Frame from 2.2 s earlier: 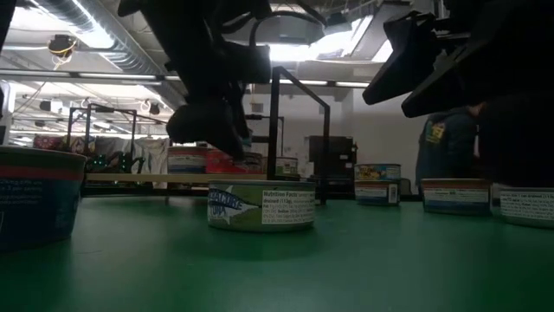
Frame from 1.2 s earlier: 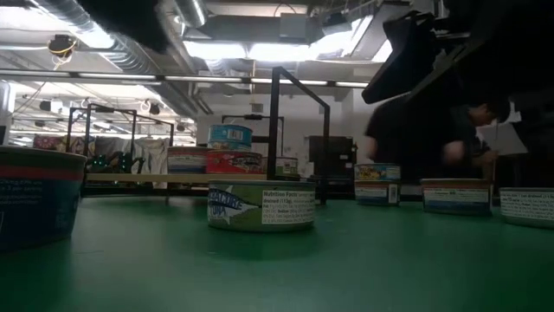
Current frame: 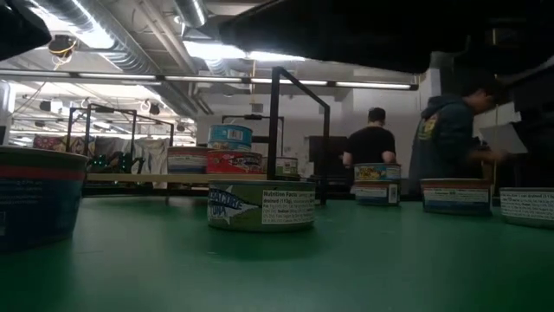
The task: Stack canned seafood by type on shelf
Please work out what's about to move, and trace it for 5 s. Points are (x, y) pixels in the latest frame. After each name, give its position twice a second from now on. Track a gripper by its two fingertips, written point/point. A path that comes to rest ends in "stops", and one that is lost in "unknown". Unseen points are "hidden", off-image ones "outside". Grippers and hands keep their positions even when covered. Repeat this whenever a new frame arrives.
dark blue can with red stripe: (7, 198) (47, 198) (88, 196) (122, 187) (149, 170) (168, 160) (184, 148) (181, 151) (177, 153) (169, 142) (157, 122)
green albacore tuna can: (261, 205) (261, 205) (261, 205) (261, 205) (265, 205) (270, 205) (271, 205) stops
robot's left gripper: outside (30, 171)/outside (74, 178)/(67, 181) (94, 156)/(93, 156) (162, 120)/(162, 120) (186, 107)/(186, 107) (211, 73)/(211, 73) (208, 78)/(208, 68) (210, 87)/(192, 61) (198, 97)/(174, 80) (191, 98)/(172, 88)
robot's right gripper: (236, 7)/(222, 17) (202, 115)/(193, 86) (207, 150)/(197, 112) (205, 153)/(198, 111) (206, 154)/(196, 109) (219, 176)/(205, 127) (217, 170)/(210, 127) (215, 163)/(210, 134) (208, 151)/(214, 142) (193, 121)/(203, 121) (192, 120)/(203, 121)

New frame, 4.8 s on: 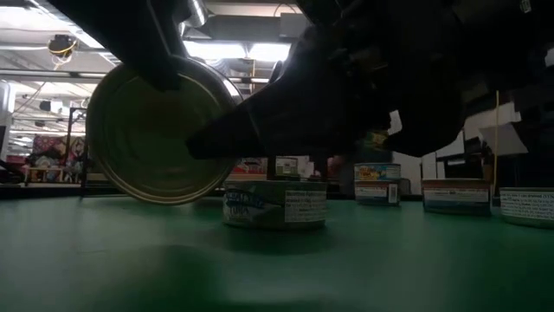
dark blue can with red stripe: (165, 130) (144, 111) (150, 86) (186, 91) (195, 117) (194, 129) (193, 130) stops
robot's left gripper: (191, 98)/(172, 88) (171, 92)/(148, 83) (151, 66)/(138, 68) (197, 78)/(193, 90) (201, 113)/(197, 126) (200, 122)/(194, 137) (199, 124)/(190, 144) (199, 122)/(186, 143) (188, 124)/(178, 145) (200, 99)/(194, 116) (216, 81)/(210, 91)
robot's right gripper: (193, 120)/(203, 121) (186, 98)/(205, 111) (302, 80)/(287, 87) outside/(336, 16) (411, 26)/(382, 42) (407, 24)/(380, 40) (407, 25)/(380, 40) (407, 25)/(380, 41) (407, 25)/(380, 41) (410, 24)/(381, 41) (440, 41)/(408, 53)

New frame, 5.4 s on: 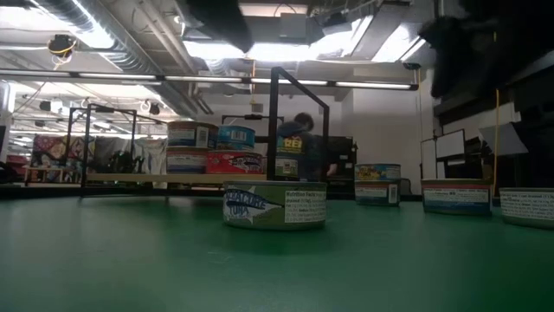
dark blue can with red stripe: (456, 197) (456, 197) (454, 197) (447, 197) (435, 197) (424, 192) (416, 184) (408, 176) (403, 173) (403, 171) (415, 153)
robot's left gripper: (248, 51)/(250, 47) (254, 40)/(258, 32) (254, 45)/(258, 38) (260, 40)/(267, 30) (272, 29)/(282, 13) (320, 50)/(337, 41) (380, 90)/(401, 111) (383, 133)/(400, 165) (391, 137)/(403, 169) (393, 142)/(401, 164) (406, 122)/(417, 146)
robot's right gripper: (478, 89)/(437, 92) (478, 167)/(455, 157) (471, 187)/(461, 182) (454, 183)/(453, 183) (443, 180)/(443, 180) (431, 166)/(431, 166) (417, 143)/(417, 144) (409, 124)/(409, 124) (402, 116)/(402, 116) (402, 114)/(401, 117) (412, 92)/(403, 114)

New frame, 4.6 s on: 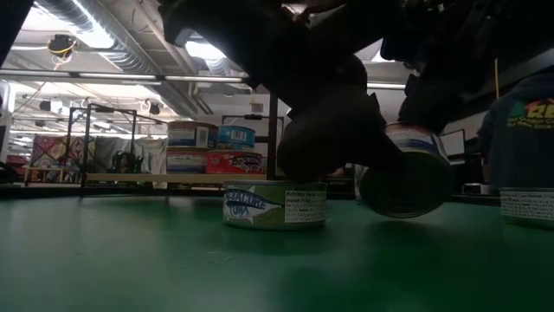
dark blue can with red stripe: (403, 171) (418, 148) (344, 93) (270, 38) (213, 15) (180, 41) (147, 66) (121, 109) (124, 144) (132, 151) (139, 153)
robot's left gripper: (395, 141)/(403, 163) (411, 111)/(423, 135) (383, 75)/(397, 98) outside outside (184, 28)/(185, 41) (172, 40)/(172, 50) (119, 103)/(122, 115) (125, 130)/(124, 145) (152, 137)/(149, 153) (150, 144)/(145, 161)
robot's right gripper: (408, 110)/(406, 115) (414, 84)/(403, 107) outside/(389, 22) outside outside/(400, 1) outside/(399, 1) outside/(405, 11) outside/(398, 16) outside/(394, 19) stops

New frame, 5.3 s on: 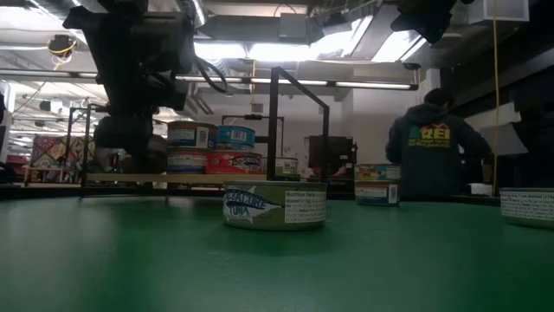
robot's left gripper: (150, 143)/(145, 162) (147, 149)/(139, 167) (153, 139)/(147, 158) (157, 111)/(149, 127) (168, 87)/(168, 92) (185, 66)/(186, 58) stops
robot's right gripper: (401, 1)/(394, 21) (401, 1)/(394, 21) (401, 1)/(394, 21) (403, 4)/(396, 23) (407, 39)/(401, 49) (399, 65)/(394, 66) (394, 122)/(390, 119) (393, 146)/(388, 142) (387, 166)/(382, 160) (381, 171)/(380, 169) (381, 171)/(381, 171)

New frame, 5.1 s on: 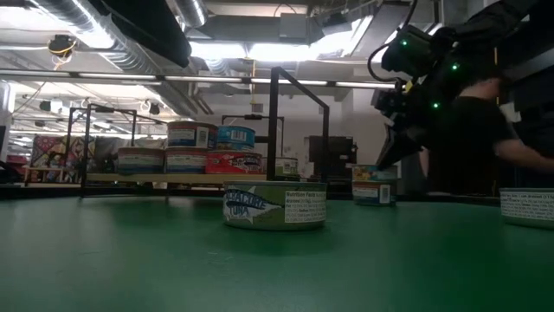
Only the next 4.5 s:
teal and yellow tuna can: (375, 172) (381, 172) (379, 170) (377, 167) (370, 156) (362, 127) (350, 101) (328, 89) (298, 91) (273, 94)
robot's left gripper: (187, 64)/(189, 55) (188, 64)/(189, 55) (211, 41)/(214, 23) (227, 20)/outside (232, 19)/outside (233, 17)/outside (233, 17)/outside (234, 16)/outside stops
robot's right gripper: (381, 170)/(381, 170) (383, 159)/(383, 159) (379, 156)/(379, 156) (379, 155)/(379, 155) (370, 140)/(370, 140) (369, 115)/(369, 115) (353, 78)/(353, 78) (335, 67)/(335, 67) (302, 69)/(302, 69) (270, 73)/(270, 73)

